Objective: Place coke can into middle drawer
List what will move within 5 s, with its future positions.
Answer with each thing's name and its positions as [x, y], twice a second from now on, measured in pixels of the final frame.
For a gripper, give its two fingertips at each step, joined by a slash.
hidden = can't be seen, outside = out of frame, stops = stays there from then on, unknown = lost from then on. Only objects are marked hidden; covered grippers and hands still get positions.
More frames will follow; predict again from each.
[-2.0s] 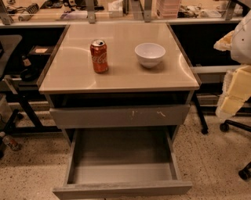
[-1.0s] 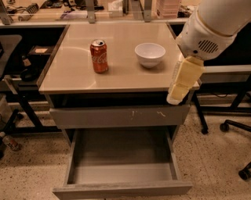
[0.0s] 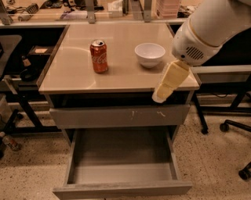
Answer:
robot gripper: [158, 100]/[174, 44] [144, 92]/[160, 44] [131, 85]/[146, 45] [119, 80]/[134, 46] [111, 77]/[126, 46] [103, 74]/[118, 46] [97, 70]/[111, 44] [94, 66]/[108, 41] [90, 64]/[104, 39] [92, 62]/[103, 43] [95, 58]/[101, 47]

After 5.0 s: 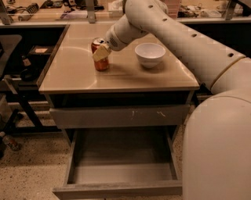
red coke can: [100, 54] [105, 54] [109, 54] [115, 57] [125, 64] [129, 76] [133, 84] [139, 106] [140, 118] [136, 125] [132, 132]
robot gripper: [95, 58]/[101, 47] [99, 58]/[105, 47] [103, 59]/[109, 48] [108, 62]/[115, 50] [116, 70]/[123, 58] [119, 82]/[126, 69] [123, 90]/[131, 76] [128, 111]/[135, 97] [129, 122]/[136, 109] [126, 129]/[133, 117] [123, 136]/[130, 124]

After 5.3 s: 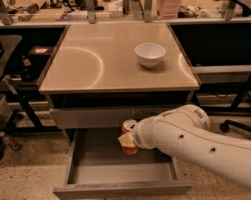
red coke can: [130, 137] [131, 144] [134, 146] [136, 146] [136, 150] [135, 154] [133, 155] [132, 158] [130, 158] [128, 159] [127, 161]
robot gripper: [120, 140]/[127, 129] [122, 147]/[129, 136] [125, 148]/[131, 138] [128, 146]/[134, 138] [128, 150]/[134, 142] [127, 154]/[133, 145] [125, 155]/[131, 147] [124, 157]/[130, 149] [123, 157]/[129, 149] [121, 157]/[127, 151] [120, 160]/[126, 153]

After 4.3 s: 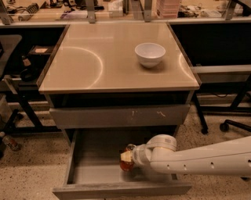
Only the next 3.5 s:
red coke can: [129, 158] [128, 160] [127, 163] [125, 164] [123, 164] [123, 164] [125, 164] [127, 163]
robot gripper: [122, 157]/[127, 150] [120, 159]/[126, 152] [119, 161]/[125, 155] [117, 163]/[126, 158] [116, 164]/[125, 159] [116, 165]/[126, 159] [118, 164]/[130, 159] [120, 164]/[134, 159]

